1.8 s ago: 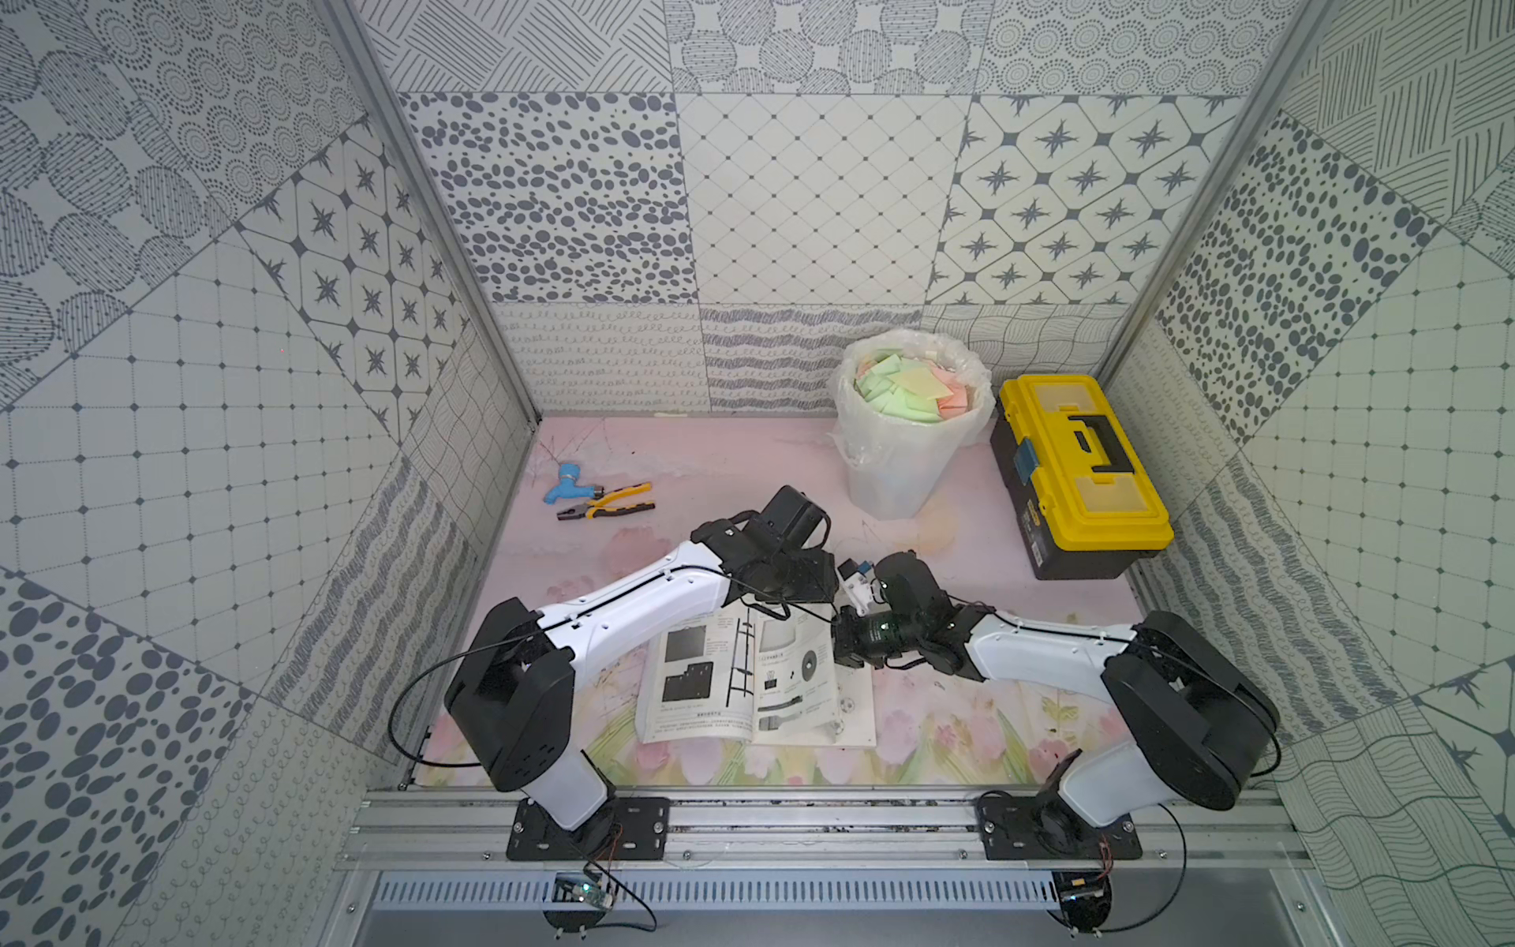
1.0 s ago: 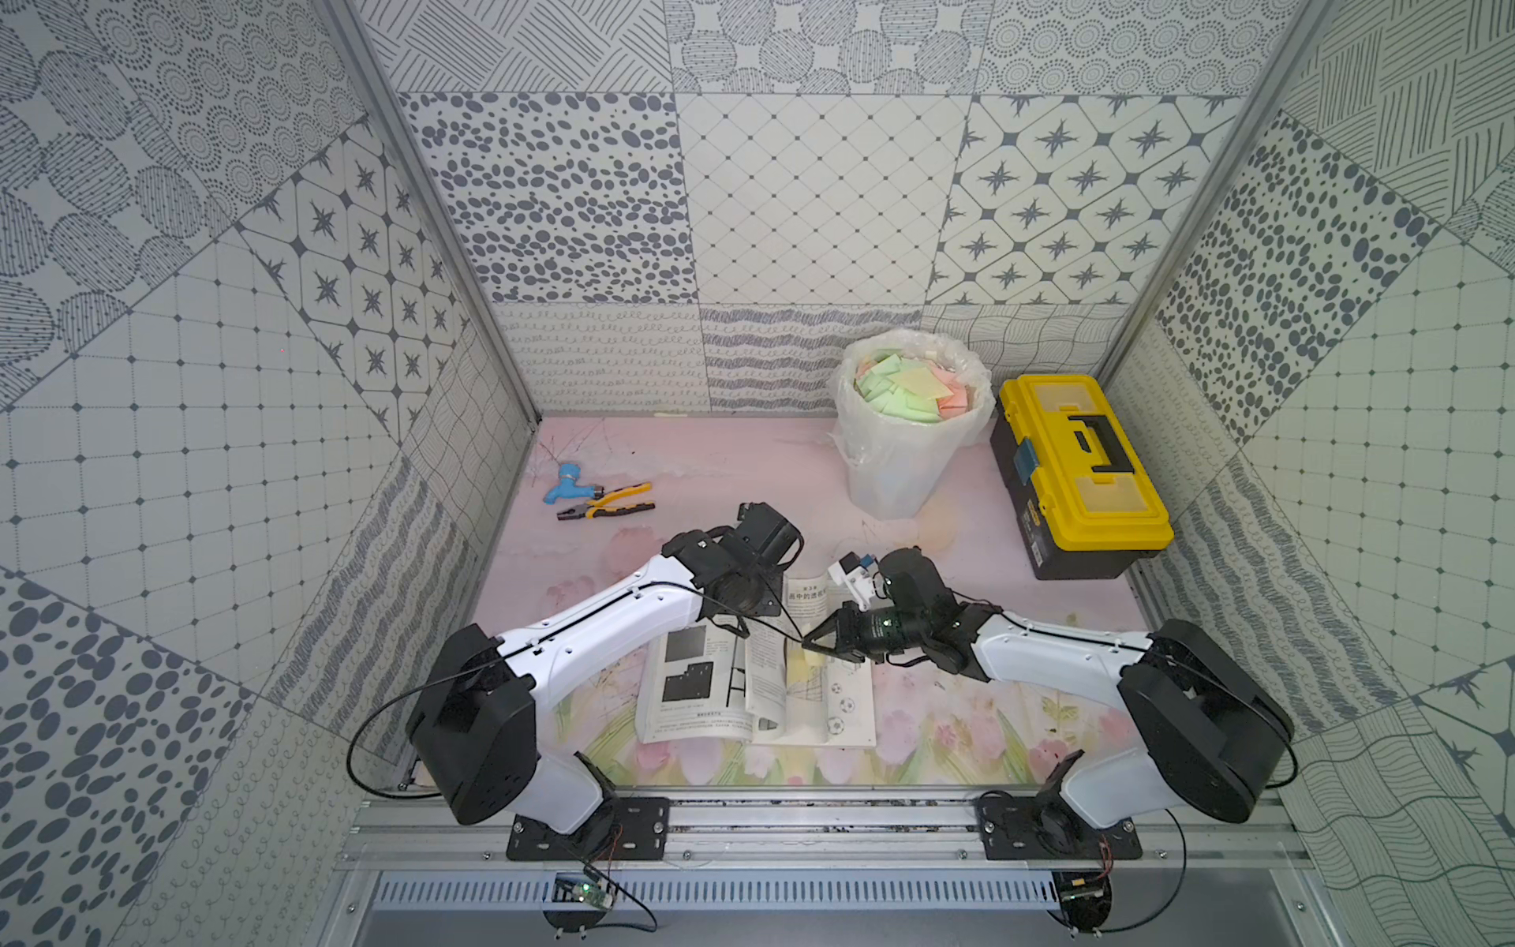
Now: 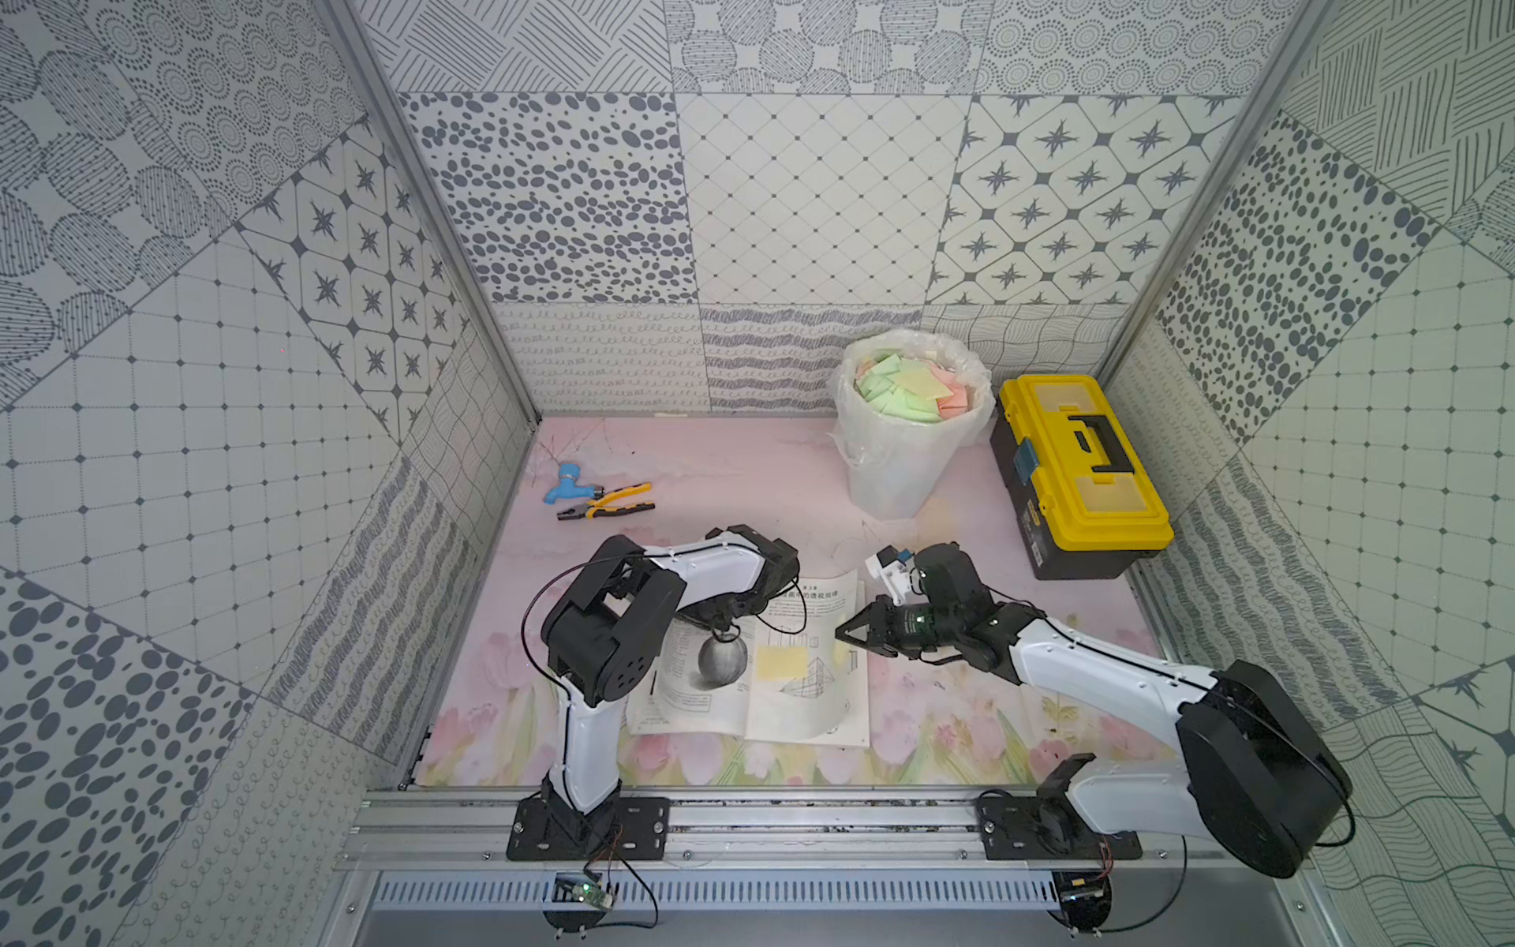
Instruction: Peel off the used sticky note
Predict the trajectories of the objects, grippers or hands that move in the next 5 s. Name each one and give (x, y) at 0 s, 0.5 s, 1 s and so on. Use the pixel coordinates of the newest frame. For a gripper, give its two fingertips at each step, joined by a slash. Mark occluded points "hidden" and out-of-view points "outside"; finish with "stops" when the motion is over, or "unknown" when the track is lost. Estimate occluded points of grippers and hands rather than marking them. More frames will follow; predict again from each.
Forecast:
robot's left gripper: (663, 603)/(676, 608) (648, 591)/(682, 603) (662, 580)/(702, 582) (766, 601)/(790, 602) (777, 622)/(781, 621) (750, 630)/(750, 630) (746, 633)/(746, 633) (755, 631)/(762, 630) (801, 640)/(804, 640) (830, 666)/(831, 667) (829, 673)/(830, 674)
robot's right gripper: (838, 633)/(839, 634) (839, 631)/(840, 632) (840, 633)/(840, 633) (844, 634)/(844, 634) (854, 629)/(854, 629) (857, 631)/(857, 631) (858, 631)/(858, 631) (859, 631)/(859, 631) (857, 632)/(857, 632) (865, 644)/(865, 645) (872, 653)/(873, 653)

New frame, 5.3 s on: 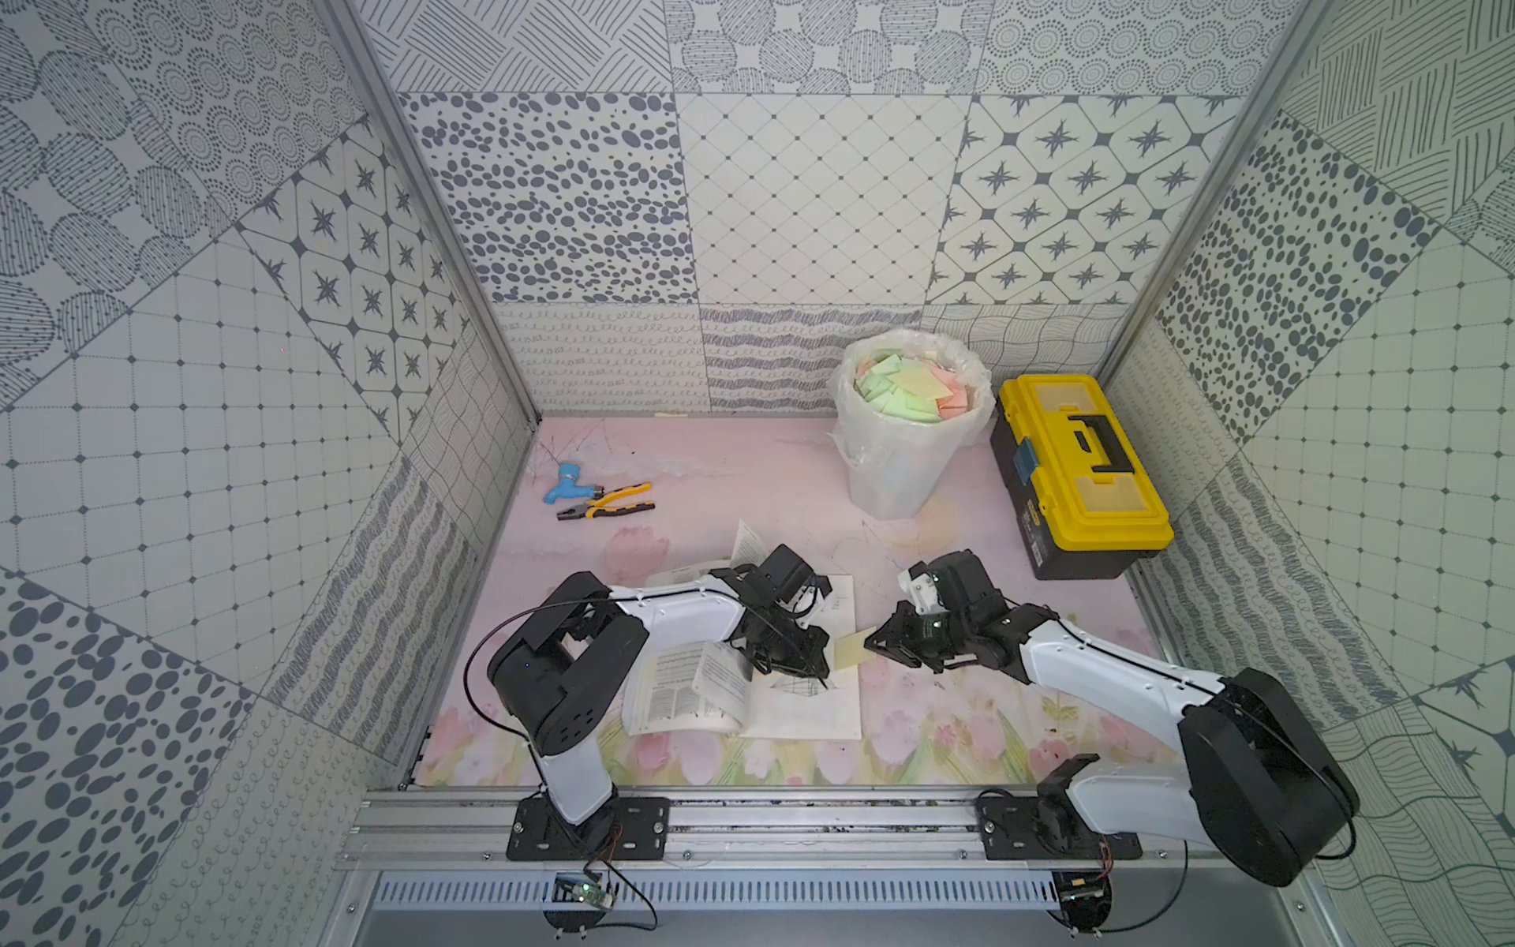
yellow sticky note: (850, 649) (868, 581) (899, 465) (917, 393) stops
robot's left gripper: (826, 674)/(826, 674) (810, 659)/(810, 659) (781, 654)/(781, 654) (763, 659)/(763, 659) (748, 667)/(748, 667) stops
robot's right gripper: (867, 643)/(868, 643) (878, 586)/(879, 587) (916, 452)/(917, 452) (927, 378)/(929, 380) (923, 364)/(941, 379) (948, 368)/(974, 386) (855, 511)/(882, 519) (804, 620)/(833, 625) (773, 665)/(800, 672) (770, 663)/(783, 669) (780, 662)/(780, 663)

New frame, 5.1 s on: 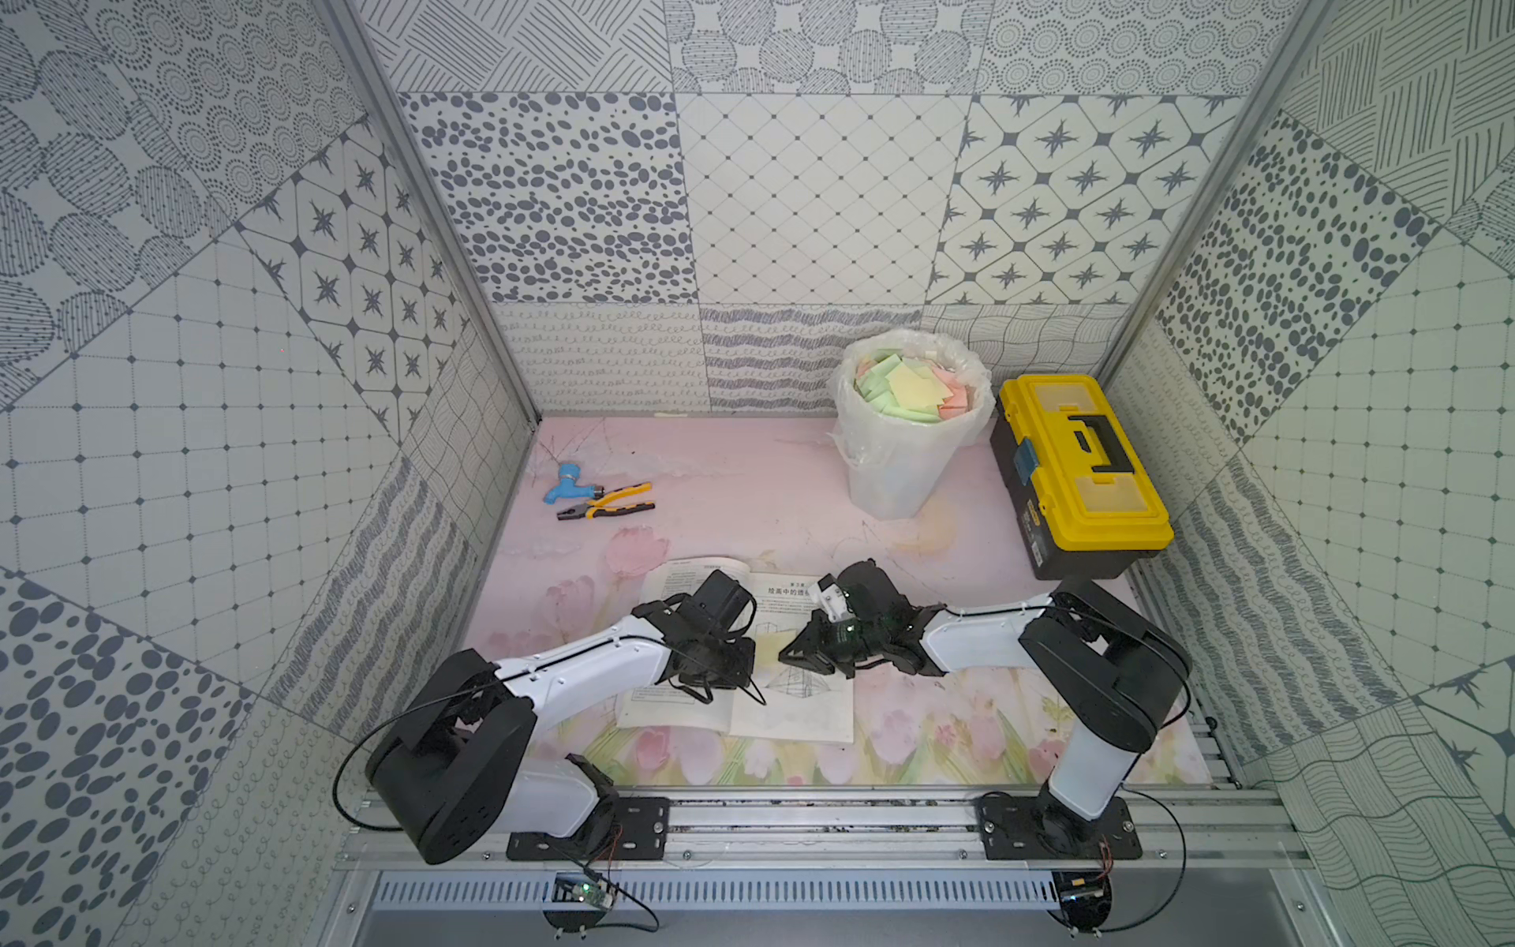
yellow sticky note: (769, 651) (783, 606) (816, 538) (856, 468) (894, 413) (923, 395) (944, 406) stops
robot's left gripper: (739, 671)/(740, 671) (737, 670)/(740, 670) (731, 665)/(752, 665) (725, 650)/(762, 646) (723, 639)/(768, 632) (719, 626)/(767, 615) (701, 598)/(750, 584) (658, 585)/(710, 566) (593, 604)/(652, 580) (557, 608)/(615, 581) (597, 577)/(650, 564)
robot's right gripper: (781, 656)/(782, 656) (790, 618)/(790, 619) (821, 547)/(822, 547) (875, 458)/(875, 458) (916, 387)/(917, 389) (915, 376)/(935, 396) (978, 371)/(1010, 395) (991, 454)/(1032, 475) (1004, 551)/(1055, 576) (1006, 548)/(1062, 566) (979, 550)/(1032, 557)

